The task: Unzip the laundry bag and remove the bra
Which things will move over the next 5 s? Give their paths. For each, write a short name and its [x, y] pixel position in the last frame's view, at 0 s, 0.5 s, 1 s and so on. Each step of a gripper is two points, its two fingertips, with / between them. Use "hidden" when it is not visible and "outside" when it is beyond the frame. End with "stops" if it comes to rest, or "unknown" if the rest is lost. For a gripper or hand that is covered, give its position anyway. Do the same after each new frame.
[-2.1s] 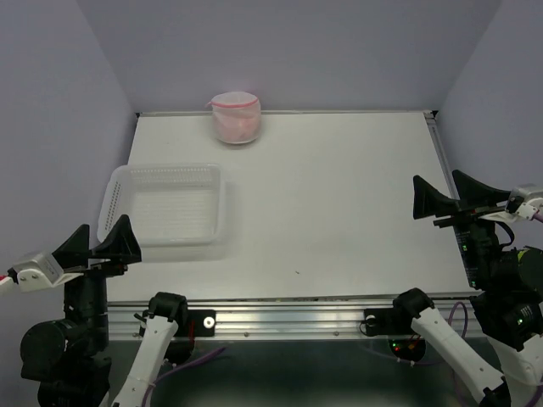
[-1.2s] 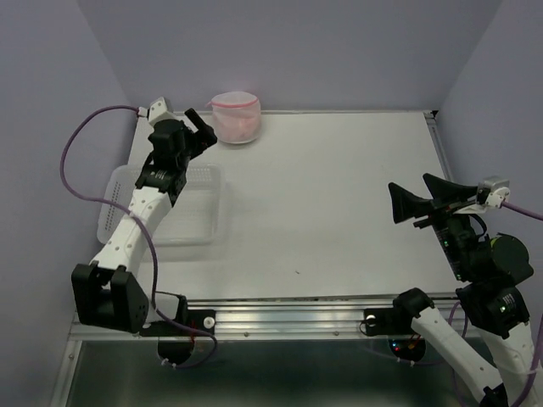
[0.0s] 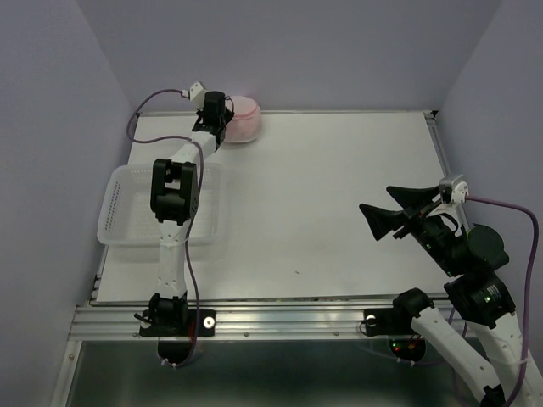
white mesh laundry bag with pink zipper: [238, 120] [252, 132] [310, 217] [310, 236] [310, 235] [310, 236] [309, 244] [308, 250] [294, 247] [293, 248] [287, 239]
pink bra: [238, 125] [251, 142] [308, 226] [309, 246] [308, 246] [308, 247] [308, 253] [307, 259] [294, 254] [293, 255] [287, 244]
robot's left gripper: [222, 113]/[225, 110] [255, 119]/[255, 119] [302, 207]/[302, 207] [282, 229]/[304, 222] [251, 163]/[276, 159] [289, 189]/[309, 193] [302, 211]/[308, 213] [295, 209]/[295, 209] [274, 222]/[274, 222] [268, 220]/[268, 220] [263, 222]/[269, 219]
robot's right gripper: [360, 202]/[384, 186] [354, 205]/[377, 189] [352, 212]/[373, 198] [341, 216]/[362, 212] [340, 220]/[361, 218] [342, 222]/[363, 219] [344, 221]/[365, 218] [341, 222]/[363, 218] [323, 229]/[342, 225] [311, 241]/[321, 241] [307, 232]/[307, 232]

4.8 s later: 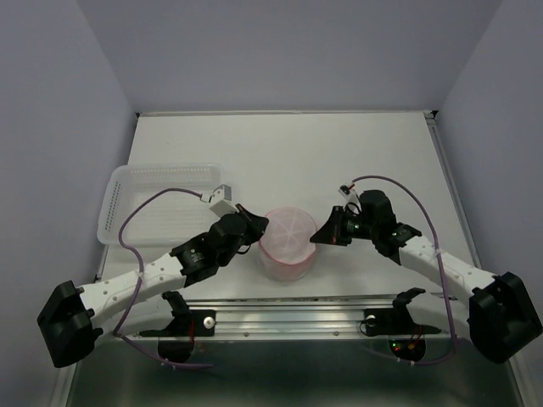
white mesh laundry bag with pink zipper: [288, 243] [285, 230] [285, 234] [285, 232] [279, 229] [278, 224] [283, 218] stops
pink bra: [288, 249] [285, 234] [285, 237] [285, 235] [279, 233] [278, 229] [283, 223] stops
robot's left gripper: [267, 219]/[267, 219] [246, 223]/[267, 216] [243, 221]/[266, 219] [262, 221]/[277, 223] [272, 217]/[272, 217] [270, 211]/[270, 211] [278, 206]/[278, 206] [280, 203]/[280, 203] stops
robot's right gripper: [309, 240]/[309, 240] [304, 218]/[304, 218] [302, 222]/[302, 222] [301, 218]/[301, 218] [299, 207]/[314, 197] [309, 208]/[322, 200] [289, 234]/[296, 228] [287, 246]/[293, 242] [285, 243]/[292, 239] [285, 239]/[290, 237] [289, 236]/[289, 236]

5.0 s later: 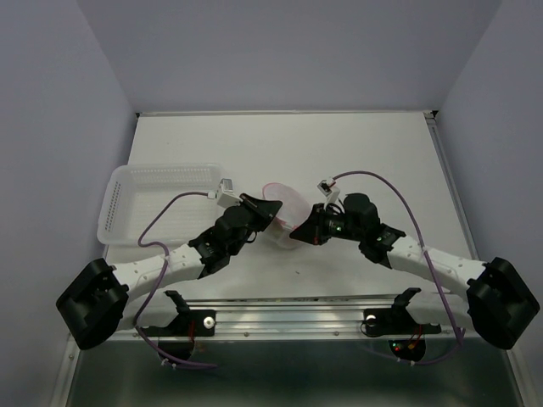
white mesh laundry bag with pink zipper: [286, 215] [283, 218] [281, 215] [278, 226] [275, 226] [275, 225] [278, 223] [280, 221] [266, 216] [272, 206] [271, 212]
pink bra: [284, 220] [282, 223] [280, 221] [278, 229] [275, 228] [275, 228] [278, 226] [280, 225] [266, 220] [272, 212] [271, 218]
robot's left gripper: [280, 202]/[280, 202] [275, 202]/[275, 202] [277, 192]/[277, 192] [264, 203]/[286, 198] [267, 237]/[290, 229] [274, 254]/[294, 240] [270, 235]/[282, 221] [270, 218]/[270, 218] [250, 211]/[250, 211] [265, 200]/[265, 200] [265, 208]/[265, 208]
robot's right gripper: [289, 236]/[289, 236] [303, 233]/[303, 233] [310, 235]/[310, 235] [307, 239]/[307, 239] [302, 235]/[302, 235] [302, 236]/[302, 236] [302, 240]/[302, 240] [313, 238]/[313, 238] [323, 241]/[323, 241] [310, 243]/[317, 240] [288, 237]/[300, 229]

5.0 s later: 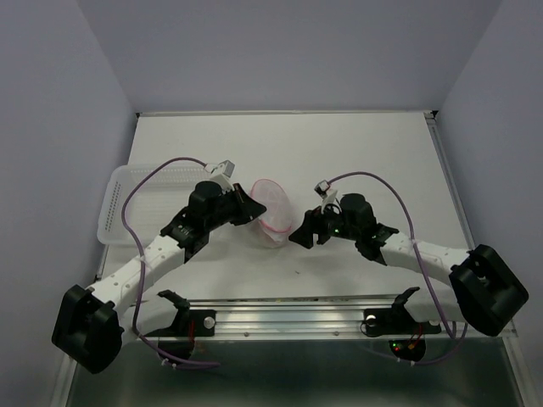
white mesh laundry bag with pink zipper: [271, 213] [270, 217] [270, 218] [271, 219] [284, 215] [292, 210] [295, 209] [294, 211] [287, 217] [295, 208] [312, 205]
pink bra: [271, 218] [270, 221] [270, 222] [271, 223] [282, 220] [289, 216] [293, 215] [293, 217] [287, 223] [294, 214] [310, 209]
robot's left gripper: [265, 208]/[265, 208] [264, 210]/[264, 210] [265, 211]/[265, 211] [265, 211]/[265, 211] [269, 208]/[269, 208] [267, 192]/[289, 189] [276, 236]/[297, 227] [290, 229]/[298, 225] [282, 219]/[282, 219] [271, 210]/[271, 210] [273, 186]/[293, 179]
robot's right gripper: [288, 238]/[299, 229] [286, 241]/[293, 231] [284, 246]/[286, 237] [285, 241]/[285, 241] [297, 236]/[297, 236] [305, 235]/[305, 235] [300, 237]/[300, 237] [296, 243]/[296, 243] [308, 233]/[308, 233] [309, 231]/[309, 231] [301, 233]/[301, 233]

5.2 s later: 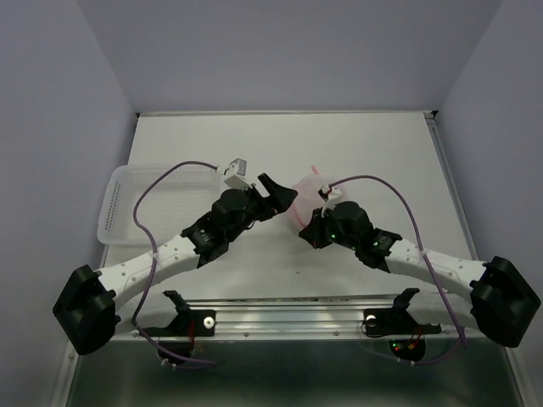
white mesh laundry bag with pink zipper: [318, 205] [315, 207] [304, 210] [300, 211] [299, 208] [293, 206] [298, 206] [296, 207] [301, 213] [299, 213] [298, 217]
pink bra: [316, 209] [313, 211] [303, 214] [298, 215] [298, 213] [293, 210] [296, 211] [293, 215] stops
robot's left gripper: [275, 199]/[295, 192] [292, 216]/[305, 211] [292, 206]/[292, 206] [283, 201]/[286, 200] [276, 196]/[297, 189] [276, 223]/[294, 216] [286, 212]/[286, 212] [273, 199]/[273, 199] [253, 201]/[274, 195] [273, 236]/[290, 231] [280, 219]/[280, 219]
robot's right gripper: [299, 232]/[299, 232] [297, 232]/[297, 232] [310, 229]/[310, 229] [310, 237]/[310, 237] [294, 230]/[294, 230] [289, 227]/[289, 227] [302, 225]/[302, 225] [311, 228]/[311, 228] [308, 233]/[308, 233] [303, 232]/[303, 232] [316, 229]/[316, 229]

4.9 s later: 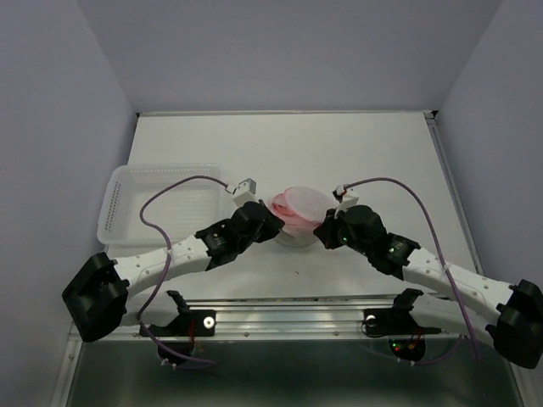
white mesh laundry bag with pink zipper: [300, 216] [291, 225] [290, 227] [294, 227] [295, 226] [295, 217] [306, 222] [303, 222] [300, 221] [302, 219] [309, 226]
pink bra: [294, 217] [286, 224] [286, 230] [290, 231] [292, 229] [293, 223] [303, 225] [299, 227] [296, 226] [297, 225] [305, 231]
robot's left gripper: [281, 221]/[281, 221] [271, 227]/[271, 227] [273, 240]/[273, 240] [281, 243]/[281, 243] [283, 242]/[283, 242] [287, 239]/[287, 239] [282, 238]/[293, 234] [255, 195]/[282, 193] [277, 201]/[299, 213] [287, 202]/[287, 202] [269, 206]/[269, 206]
robot's right gripper: [315, 230]/[315, 230] [311, 231]/[314, 230] [299, 220]/[317, 210] [290, 220]/[308, 209] [296, 215]/[307, 208] [309, 201]/[309, 201] [330, 216]/[330, 216] [322, 215]/[322, 215] [316, 214]/[316, 214] [319, 211]/[319, 211] [350, 209]/[355, 210]

